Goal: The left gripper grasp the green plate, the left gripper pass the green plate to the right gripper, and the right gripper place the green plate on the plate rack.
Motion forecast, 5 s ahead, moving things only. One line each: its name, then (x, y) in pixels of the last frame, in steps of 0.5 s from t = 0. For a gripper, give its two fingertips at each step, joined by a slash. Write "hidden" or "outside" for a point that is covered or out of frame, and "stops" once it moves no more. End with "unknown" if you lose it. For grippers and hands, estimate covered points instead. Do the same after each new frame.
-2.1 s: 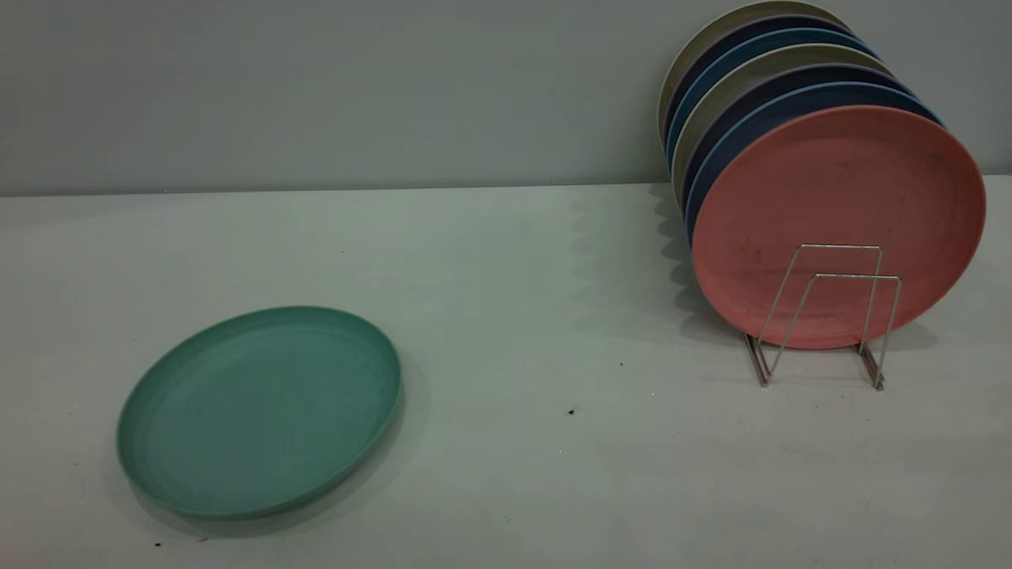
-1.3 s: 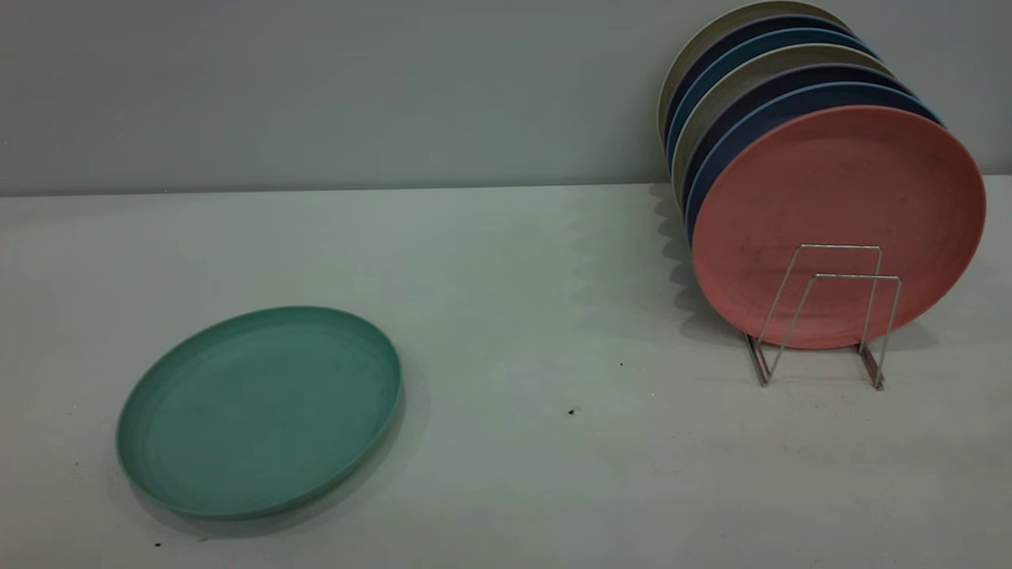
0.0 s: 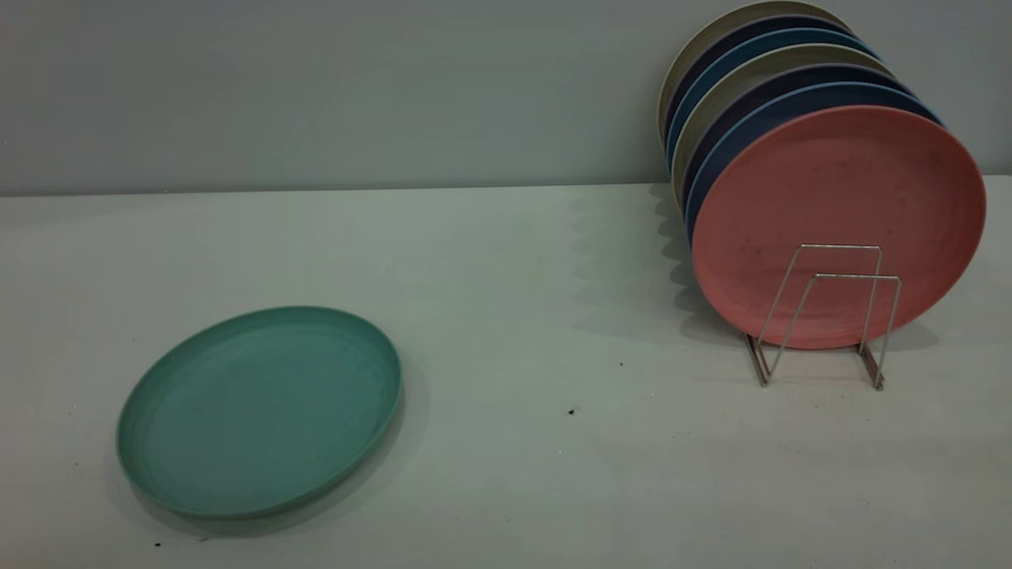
green plate: (259, 413) (259, 413) (259, 413) (259, 413) (259, 413) (259, 413) (259, 413) (259, 413) (301, 398) (367, 370) (414, 345)
robot's left gripper: outside outside outside outside/(72, 218) (69, 386)/(138, 375) (111, 433)/(174, 421) (85, 421)/(148, 415) (130, 442)/(192, 424) (162, 438)/(168, 436) (251, 367)/(253, 367) (294, 351)/(295, 350)
robot's right gripper: outside outside outside (737, 186)/(793, 183) (576, 281)/(635, 284) (518, 274)/(576, 287) (517, 273)/(575, 287) (519, 274)/(576, 287) (561, 244)/(618, 270) (564, 236)/(609, 272) (541, 288)/(583, 323)

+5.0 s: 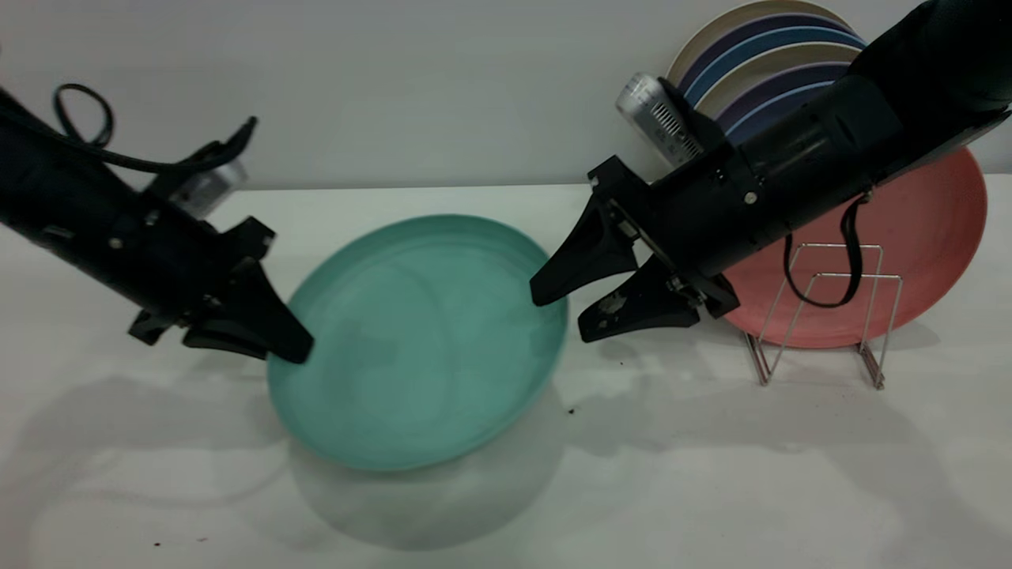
green plate: (417, 343) (468, 354) (462, 346) (472, 360) (524, 319) (680, 204) (812, 134) (864, 121) (854, 149) (850, 193) (847, 246)
robot's left gripper: (301, 353)/(302, 352) (353, 360)/(354, 359) (347, 368)/(377, 351) (356, 379)/(398, 344) (313, 377)/(350, 357) (283, 349)/(320, 330) (283, 350)/(319, 330) (283, 350)/(319, 330) (283, 349)/(319, 330) (283, 349)/(319, 330) (277, 325)/(313, 306)
robot's right gripper: (539, 291)/(581, 326) (546, 316)/(575, 337) (563, 333)/(569, 337) (582, 354)/(588, 356) (605, 290)/(610, 289) (728, 97)/(729, 90) (888, 33)/(889, 25) (927, 30)/(928, 22) (906, 69)/(907, 62) (902, 105)/(903, 83) (914, 86)/(918, 51)

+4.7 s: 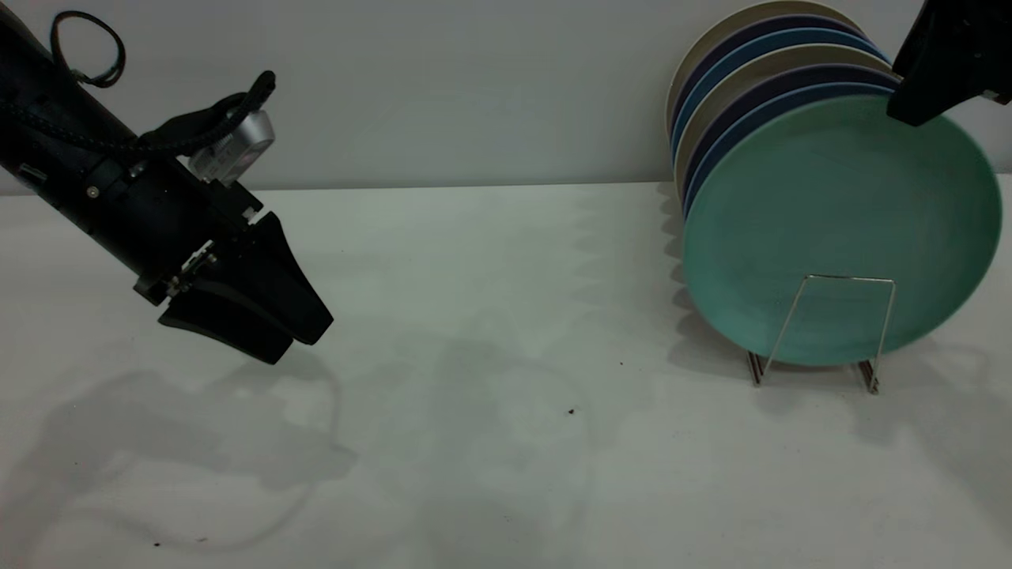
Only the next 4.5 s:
green plate: (843, 231) (851, 258) stops
robot's left gripper: (283, 349)/(319, 330) (224, 238)/(258, 212) outside outside outside outside outside outside outside outside
robot's right gripper: (902, 115)/(906, 79) (961, 24)/(966, 7) outside outside outside outside outside outside stops

